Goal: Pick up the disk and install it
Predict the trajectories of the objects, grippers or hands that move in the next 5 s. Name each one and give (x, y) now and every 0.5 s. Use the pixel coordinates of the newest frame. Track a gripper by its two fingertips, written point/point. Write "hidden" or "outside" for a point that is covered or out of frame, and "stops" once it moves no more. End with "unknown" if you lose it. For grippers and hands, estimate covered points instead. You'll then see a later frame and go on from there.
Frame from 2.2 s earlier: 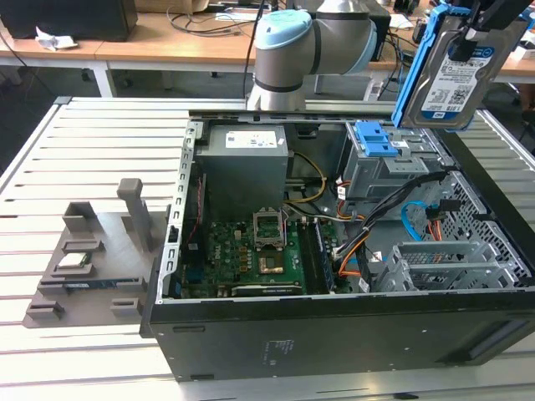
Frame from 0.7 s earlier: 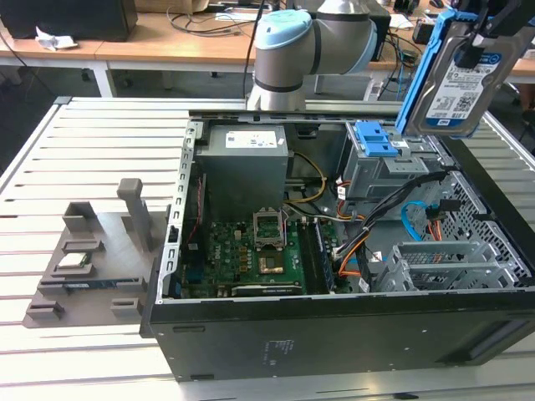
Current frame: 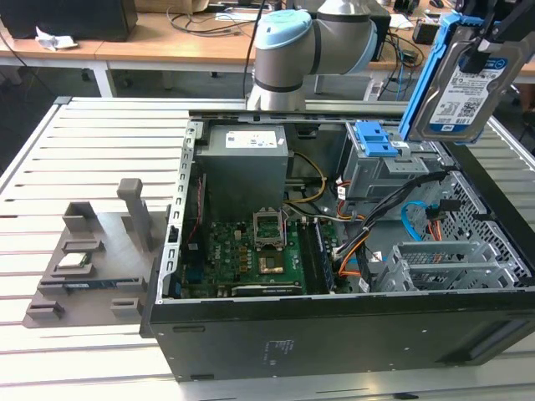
hard drive in blue caddy: (468, 80) (471, 83) (474, 88) (480, 96) (485, 104) (491, 112) (496, 120) (499, 126) (502, 130) (507, 136) (512, 143)
black two-finger gripper: (470, 72)/(466, 63) (473, 76)/(469, 67) (478, 81)/(473, 73) (485, 90)/(480, 81) (492, 98)/(487, 89) (499, 107)/(494, 98) (506, 115)/(501, 106) (512, 121)/(506, 112) (516, 126)/(510, 117) (521, 133)/(515, 124) (527, 141)/(521, 132)

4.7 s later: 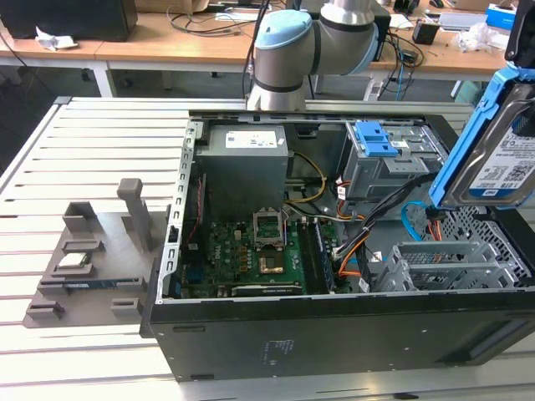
hard drive in blue caddy: (509, 139) (514, 146) (514, 156) (505, 165) (496, 173) (486, 183) (481, 190) (478, 193) stops
black two-finger gripper: (523, 135)/(517, 126) (529, 144)/(523, 135) (531, 155)/(525, 146) (523, 165)/(517, 156) (515, 175)/(509, 166) (507, 186)/(501, 177) (502, 194)/(496, 185) (499, 197)/(493, 188) stops

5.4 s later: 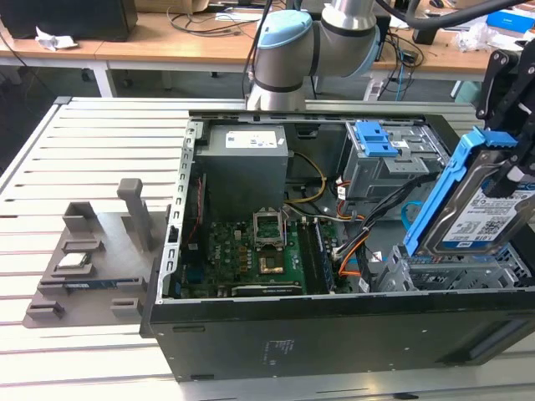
hard drive in blue caddy: (473, 193) (470, 197) (466, 202) (463, 207) (460, 211) (457, 216) (455, 220) (452, 224) (450, 228) (447, 231) (439, 251)
black two-finger gripper: (494, 196)/(489, 187) (490, 199)/(485, 190) (486, 204)/(481, 195) (481, 209)/(476, 200) (478, 214)/(473, 205) (475, 218)/(470, 209) (471, 222)/(466, 213) (468, 226)/(464, 216) (465, 229)/(461, 220) (462, 233)/(458, 224) (461, 230)/(455, 219)

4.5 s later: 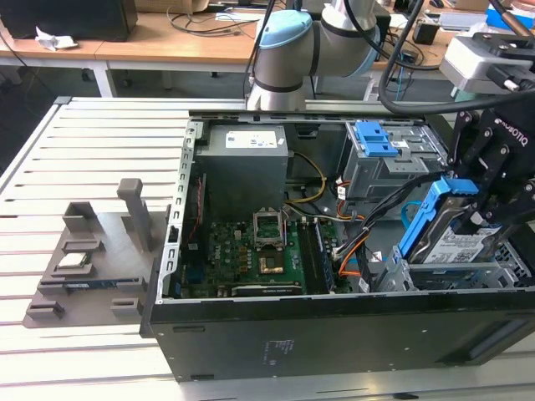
hard drive in blue caddy: (447, 231) (439, 251) (430, 270) (425, 282) stops
black two-finger gripper: (462, 233)/(458, 224) (461, 230)/(455, 219) (459, 226)/(451, 214) (458, 224)/(449, 211) (459, 223)/(449, 210) (460, 221)/(451, 208) (456, 211)/(447, 199) (452, 211)/(444, 199) stops

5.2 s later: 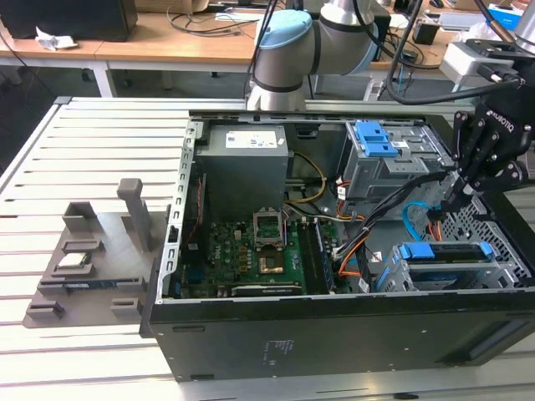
black SATA power connector: (450, 205) (450, 205) (450, 205) (450, 205) (450, 206) (451, 209) (455, 216) (459, 223) (462, 230) (464, 237) (464, 241)
black two-finger gripper: (452, 210)/(444, 198) (454, 210)/(444, 197) (461, 213)/(445, 195) (459, 214)/(443, 196) (456, 215)/(445, 202) (453, 214)/(449, 206) (456, 221)/(452, 213) (460, 228)/(456, 220) (463, 235)/(460, 228) (464, 241)/(461, 234) (464, 245)/(461, 237)

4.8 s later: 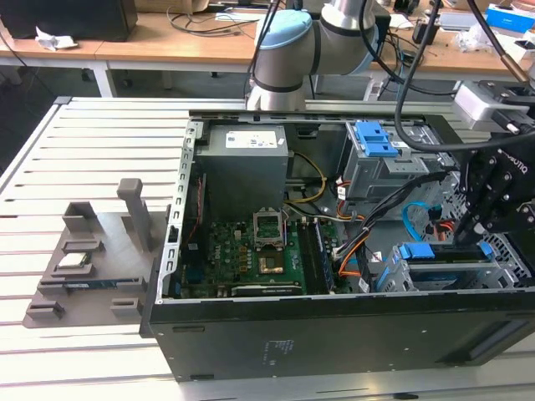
black two-finger gripper: (464, 244)/(461, 236) (465, 246)/(462, 238) (466, 247)/(462, 239) (466, 248)/(462, 240) (466, 248)/(462, 241) (466, 250)/(462, 243) (471, 246)/(462, 232) (478, 228)/(471, 216) (482, 222)/(474, 210) stops

